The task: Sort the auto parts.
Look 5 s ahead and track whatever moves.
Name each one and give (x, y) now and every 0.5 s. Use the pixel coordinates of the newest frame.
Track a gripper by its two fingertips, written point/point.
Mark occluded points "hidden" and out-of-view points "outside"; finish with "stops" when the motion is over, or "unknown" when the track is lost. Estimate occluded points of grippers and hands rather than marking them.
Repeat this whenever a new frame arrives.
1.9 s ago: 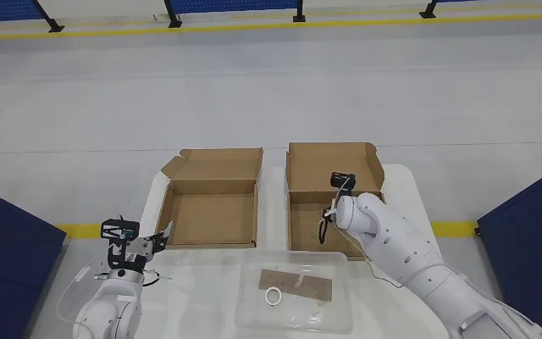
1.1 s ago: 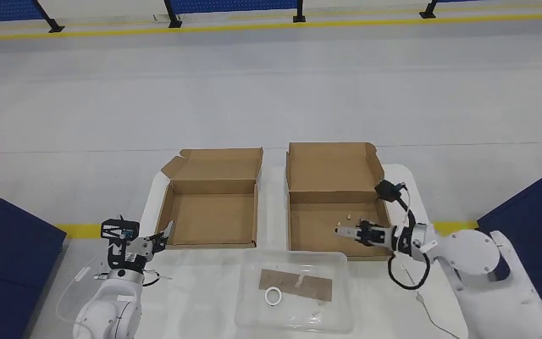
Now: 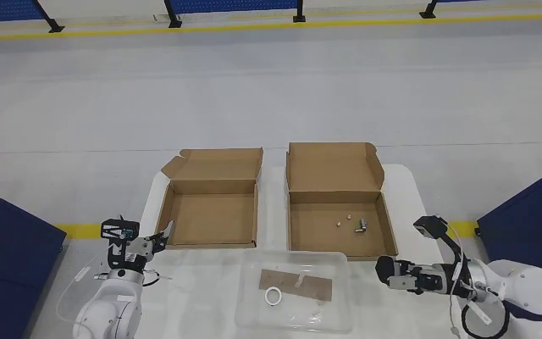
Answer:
robot's left gripper: (123, 215)/(177, 221) (123, 215)/(177, 221) (151, 216)/(200, 237) (198, 224)/(233, 270) (214, 234)/(241, 287) (235, 253)/(252, 314) (261, 273)/(269, 337) (257, 274)/(266, 337) (268, 270)/(273, 331) (270, 269)/(274, 328) (270, 267)/(273, 323)

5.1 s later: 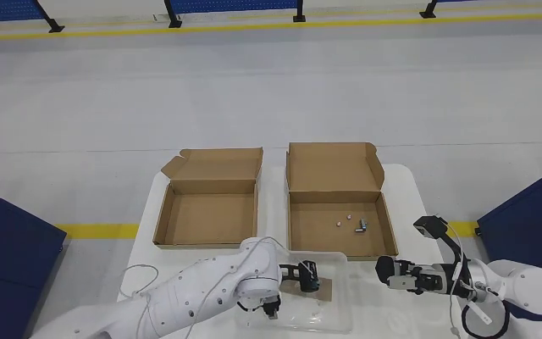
robot's left gripper: (272, 267)/(275, 322) (274, 268)/(277, 321) (275, 264)/(279, 317) (277, 280)/(278, 306) (275, 285)/(276, 299) (275, 285)/(276, 298) (274, 281)/(275, 299) (274, 281)/(275, 299) (275, 282)/(276, 298) (274, 282)/(275, 299) (275, 288)/(276, 292)

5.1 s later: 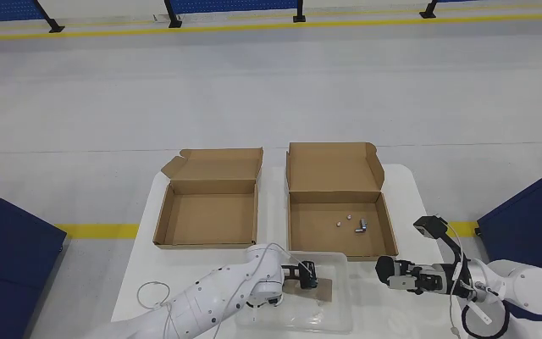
white ring-shaped part: (274, 297) (277, 294) (287, 297) (296, 289) (296, 288) (290, 276) (284, 261) (279, 254) (276, 257) (261, 260) (239, 264)
robot's left gripper: (276, 289)/(276, 290) (278, 285)/(278, 287) (289, 287)/(289, 289) (300, 280)/(300, 282) (299, 279)/(299, 281) (307, 267)/(307, 269) (299, 263)/(299, 265) (280, 237)/(281, 240) (277, 242)/(277, 245) (265, 249)/(265, 251) (249, 266)/(249, 269)

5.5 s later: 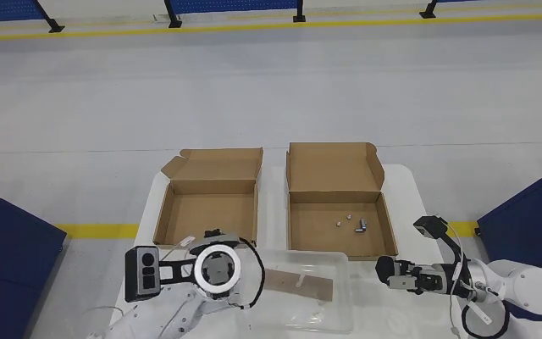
white ring-shaped part: (218, 269) (249, 258) (216, 259) (245, 253) (247, 245) (248, 237) (247, 224) (245, 211) (242, 197) (231, 182) (224, 179)
robot's left gripper: (218, 248)/(218, 251) (248, 240)/(249, 243) (216, 239)/(216, 242) (243, 235)/(244, 238) (232, 232)/(233, 235) (253, 210)/(254, 213) (244, 206)/(246, 208) (252, 191)/(253, 192) (239, 189)/(241, 190) (225, 170)/(227, 171) (221, 174)/(222, 174)

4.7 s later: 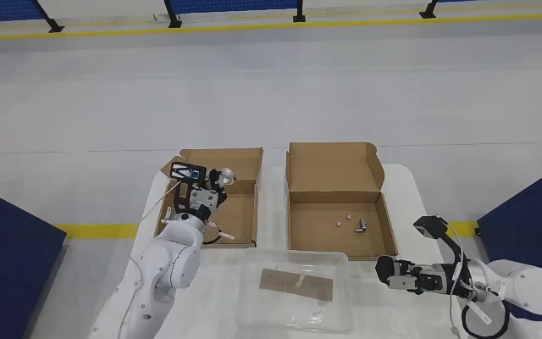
white ring-shaped part: (226, 176) (223, 181) (221, 190) (218, 199) (219, 209) (220, 213) (220, 217) (222, 219) (223, 219) stops
robot's left gripper: (221, 172)/(222, 172) (218, 177)/(219, 177) (214, 190)/(215, 190) (214, 198)/(215, 198) (215, 210)/(216, 210) (213, 212)/(214, 212) (217, 220)/(218, 220) (218, 221)/(219, 221) (214, 222)/(224, 221) (200, 215)/(239, 208) (206, 208)/(246, 201)

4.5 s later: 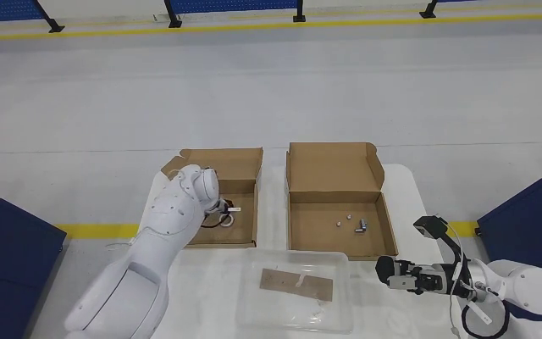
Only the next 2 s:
robot's left gripper: (200, 215)/(239, 208) (206, 208)/(246, 201) (226, 200)/(258, 186) (241, 228)/(250, 215) (244, 237)/(248, 228)

